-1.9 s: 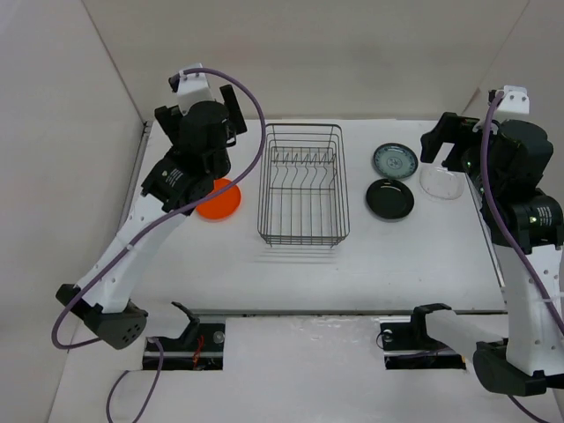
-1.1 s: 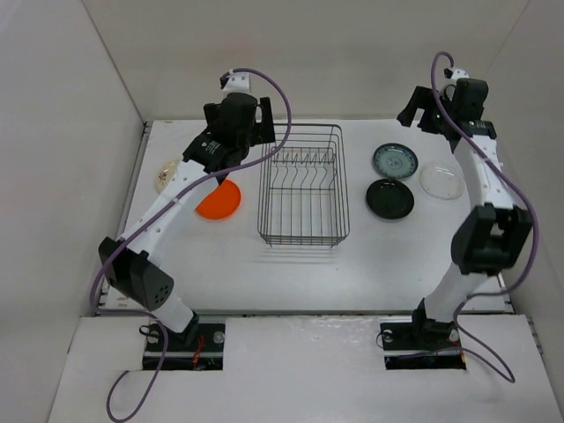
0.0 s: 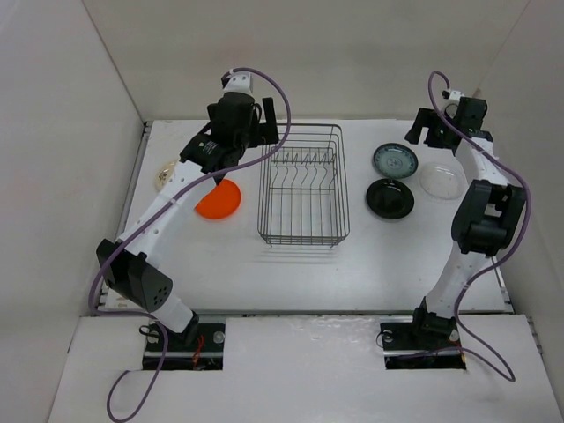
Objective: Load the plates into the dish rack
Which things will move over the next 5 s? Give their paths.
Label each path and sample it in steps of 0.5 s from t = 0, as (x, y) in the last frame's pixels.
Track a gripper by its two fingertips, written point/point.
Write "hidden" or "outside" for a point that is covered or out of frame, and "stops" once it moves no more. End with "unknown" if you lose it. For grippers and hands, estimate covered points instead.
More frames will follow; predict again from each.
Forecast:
blue patterned plate: (395, 161) (395, 161) (396, 161) (396, 161) (394, 161) (393, 161) (390, 159) (383, 156) (369, 150) (354, 145) (347, 141)
robot's left gripper: (237, 130)/(272, 127) (240, 130)/(275, 128) (242, 129)/(277, 127) (242, 129)/(277, 127) (243, 129)/(278, 127) (243, 129)/(278, 128) (243, 130)/(278, 128) (242, 129)/(277, 127) (219, 128)/(254, 120) (189, 128)/(222, 116) (193, 128)/(225, 117)
robot's right gripper: (406, 137)/(429, 140) (398, 152)/(416, 155) (401, 143)/(420, 146) (401, 150)/(419, 155) (402, 153)/(413, 157) (406, 156)/(413, 158) (408, 158)/(410, 159) (405, 155)/(405, 155) (411, 130)/(411, 130) (380, 124)/(380, 124) (371, 132)/(371, 132)

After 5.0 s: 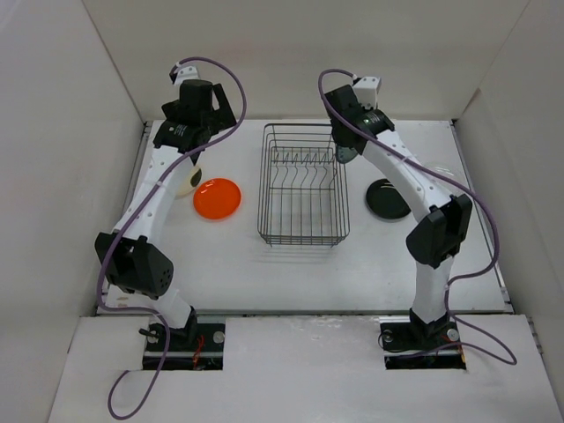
blue patterned plate: (347, 141) (338, 146) (337, 152) (333, 165) (328, 165) stops
clear glass plate: (441, 181) (441, 181) (441, 181) (441, 181) (441, 181) (441, 181) (441, 181) (441, 181) (440, 179) (430, 157) (419, 134)
robot's left gripper: (193, 128)/(225, 116) (192, 127)/(225, 115) (193, 127)/(226, 115) (193, 127)/(226, 115) (194, 127)/(227, 115) (203, 127)/(235, 116) (211, 123)/(243, 114) (211, 123)/(242, 113) (210, 122)/(242, 113) (208, 122)/(240, 113) (201, 122)/(233, 111)
robot's right gripper: (370, 131)/(370, 131) (358, 136)/(358, 136) (356, 142)/(356, 142) (345, 150)/(352, 150) (338, 148)/(368, 147) (426, 186)/(447, 205) (442, 187)/(453, 207) (447, 183)/(454, 200) (447, 189)/(452, 199) (450, 190)/(450, 190) (471, 160)/(471, 160)

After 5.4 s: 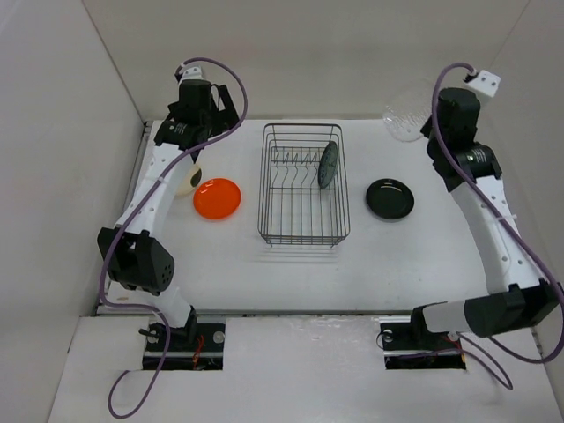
clear glass plate: (410, 115) (341, 138) (332, 142) (332, 143) (331, 144) hidden hidden hidden (320, 165) stops
robot's left gripper: (201, 128)/(233, 117) (177, 130)/(208, 114) (169, 128)/(199, 111) (173, 129)/(202, 111) (176, 128)/(206, 111) (179, 127)/(209, 110) (179, 126)/(209, 110) (180, 126)/(210, 109) (177, 124)/(207, 107) (204, 123)/(232, 110) (196, 123)/(222, 108)
robot's right gripper: (440, 118)/(440, 118) (358, 126)/(358, 126) (357, 131)/(357, 131) (351, 138)/(351, 138) (351, 137)/(351, 137) (345, 138)/(345, 138) (337, 143)/(337, 143) (323, 149)/(330, 148) (333, 156)/(364, 153) (409, 189)/(433, 202) (401, 203)/(418, 216)

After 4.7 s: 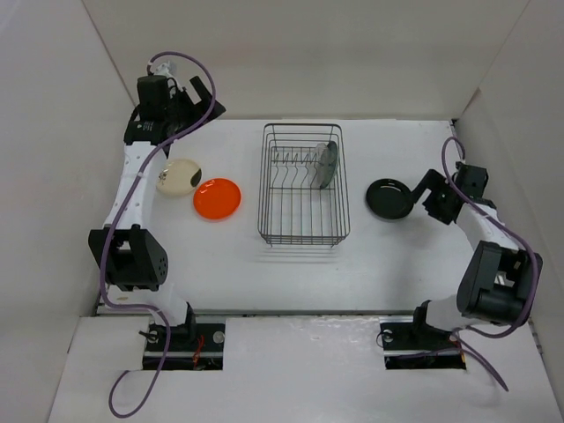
black plate: (389, 199) (389, 199) (387, 197) (370, 175) (351, 150) hidden hidden (325, 135) (319, 142) (312, 150) (309, 164)
robot's left gripper: (199, 122)/(224, 108) (196, 123)/(221, 108) (193, 123)/(219, 108) (191, 125)/(217, 109) (185, 125)/(211, 108) (170, 135)/(196, 114) (158, 135)/(183, 111) (161, 135)/(186, 111) (163, 134)/(188, 110) (164, 133)/(189, 109) (158, 134)/(183, 110)
robot's right gripper: (407, 198)/(427, 212) (402, 207)/(414, 217) (405, 207)/(407, 209) (407, 202)/(407, 202) (410, 147)/(410, 147) (349, 131)/(349, 131) (342, 131)/(342, 131) (334, 139)/(334, 139) (329, 146)/(329, 146) (322, 151)/(322, 151) (307, 154)/(328, 155)

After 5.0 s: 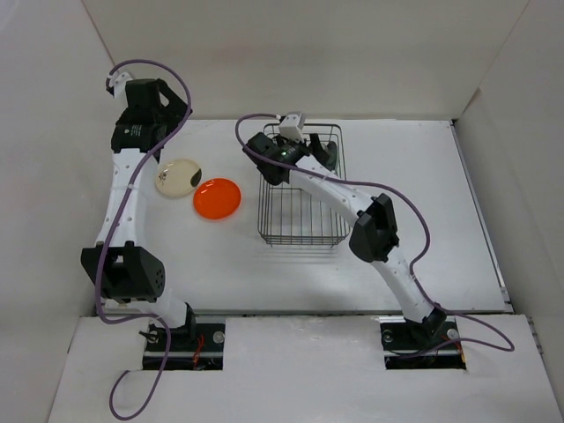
cream plate with dark patch: (179, 177) (179, 177) (179, 177) (181, 175) (184, 171) (192, 155) (217, 103) (248, 110) (278, 116) hidden hidden
robot's left gripper: (158, 134)/(183, 110) (160, 210)/(175, 183) (166, 221)/(173, 195) (173, 200)/(174, 190) (179, 190)/(179, 189) (179, 173)/(180, 172) (200, 119)/(201, 118) (244, 126)/(245, 125) (213, 138)/(237, 124) (159, 168)/(182, 145) (162, 174)/(184, 152)
robot's right gripper: (307, 154)/(328, 155) (304, 149)/(339, 140) (289, 163)/(318, 146) (293, 159)/(323, 142) (296, 159)/(326, 142) (294, 155)/(323, 138) (289, 130)/(311, 114) (281, 124)/(295, 111) (290, 115)/(291, 115) (316, 143)/(318, 143) (314, 145)/(316, 146)

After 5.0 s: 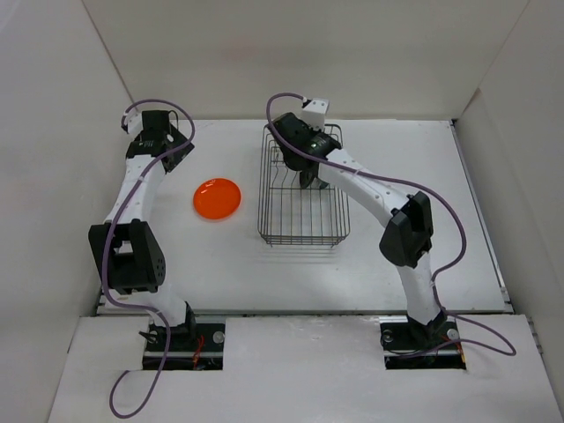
orange plate: (217, 198) (217, 198) (217, 198) (217, 198) (217, 198) (217, 196) (217, 181) (214, 142) (240, 140) (263, 126) (284, 113)
robot's left gripper: (162, 174)/(184, 152) (162, 175)/(185, 153) (167, 179)/(189, 157) (179, 207)/(197, 188) (195, 223)/(206, 207) (201, 213)/(206, 204) (204, 205)/(204, 204) (190, 149)/(191, 148) (211, 150)/(212, 150) (212, 152)/(228, 146) (182, 167)/(200, 149)
robot's right gripper: (314, 145)/(316, 146) (311, 151)/(313, 151) (298, 152)/(311, 152) (291, 130)/(323, 127) (283, 136)/(317, 127) (293, 137)/(326, 126) (303, 136)/(337, 125) (286, 143)/(311, 126) (265, 142)/(282, 128) (265, 130)/(265, 130) (305, 115)/(305, 115)

